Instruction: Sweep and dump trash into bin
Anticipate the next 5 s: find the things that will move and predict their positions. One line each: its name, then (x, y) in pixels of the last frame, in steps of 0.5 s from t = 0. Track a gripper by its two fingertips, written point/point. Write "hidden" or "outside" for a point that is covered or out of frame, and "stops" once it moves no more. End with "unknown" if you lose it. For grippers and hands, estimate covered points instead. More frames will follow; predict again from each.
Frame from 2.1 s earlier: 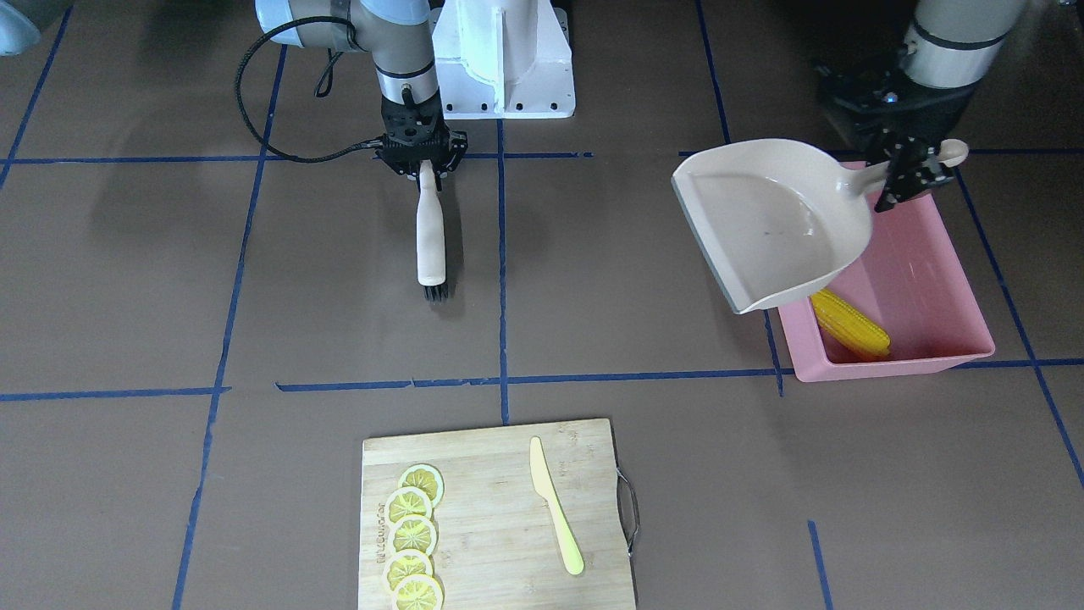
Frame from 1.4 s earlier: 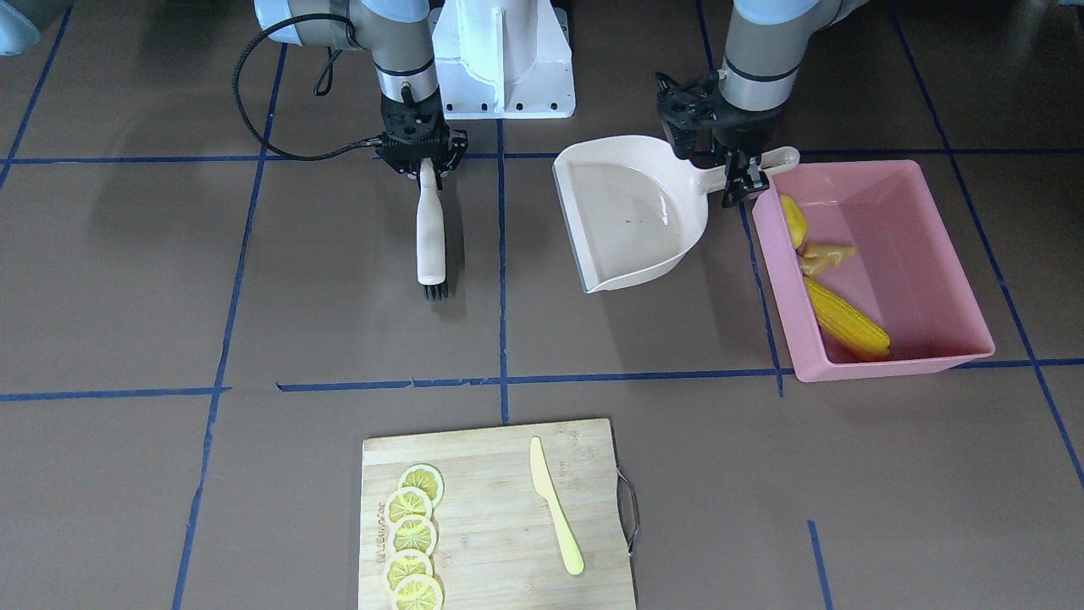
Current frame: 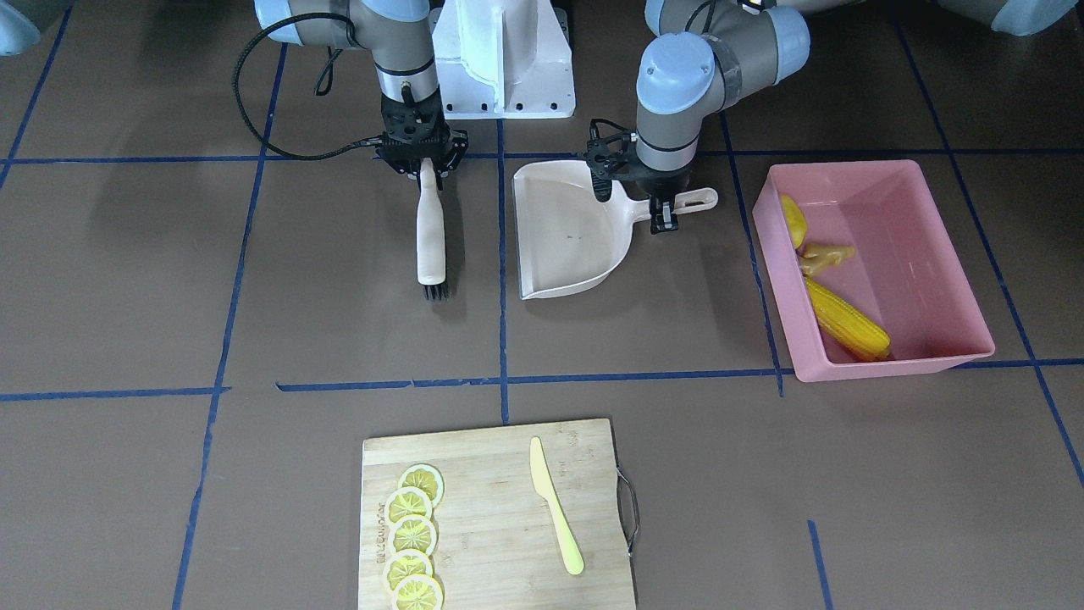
white hand brush with black bristles: (432, 236) (432, 236) (432, 236) (432, 236) (432, 236) (432, 236) (420, 249) (401, 268) (282, 283) (162, 298) (42, 313)
robot's left gripper: (656, 235)/(653, 219) (650, 234)/(647, 218) (644, 236)/(642, 221) (642, 251)/(636, 212) (653, 248)/(644, 200) (714, 245)/(691, 198) (886, 272)/(827, 228) (1051, 240)/(972, 218) outside/(1082, 207) outside outside
robot's right gripper: (436, 194)/(421, 195) (436, 194)/(421, 195) (436, 194)/(421, 195) (438, 192)/(422, 193) (437, 193)/(422, 194) (436, 194)/(421, 195) (432, 201)/(416, 202) (409, 222)/(393, 224) (351, 248)/(334, 249) (228, 275)/(208, 278) (60, 258)/(40, 261)

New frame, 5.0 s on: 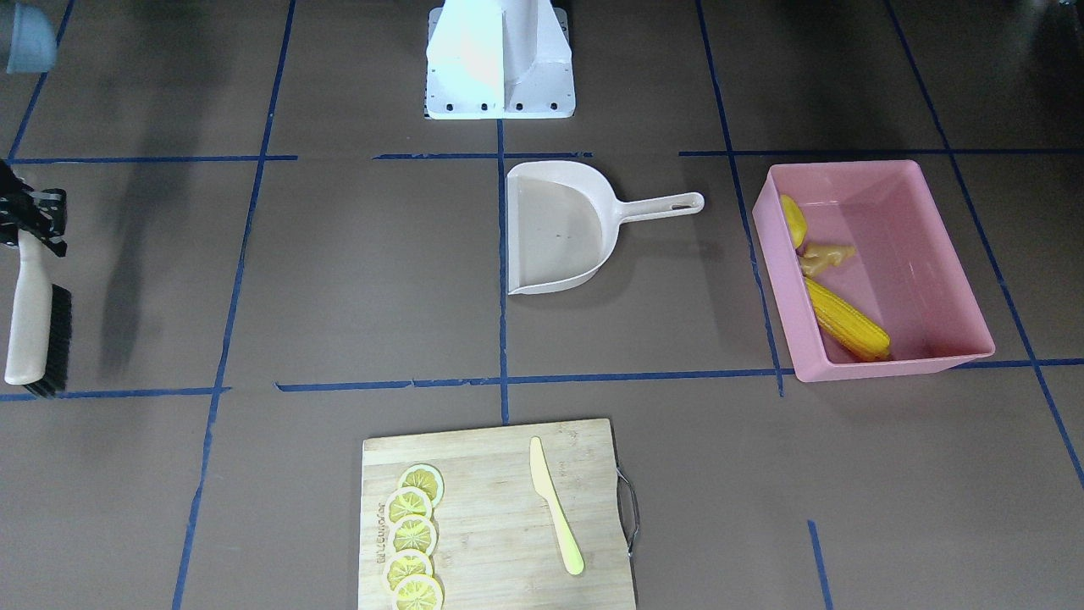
white hand brush with black bristles: (36, 313) (21, 301) (7, 288) (4, 279) (12, 274) (18, 268) stops
robot's right gripper: (53, 257)/(33, 260) (2, 247)/outside outside (17, 229)/(0, 231) (26, 226)/(10, 227) (28, 226)/(9, 227) (41, 219)/outside outside outside outside outside

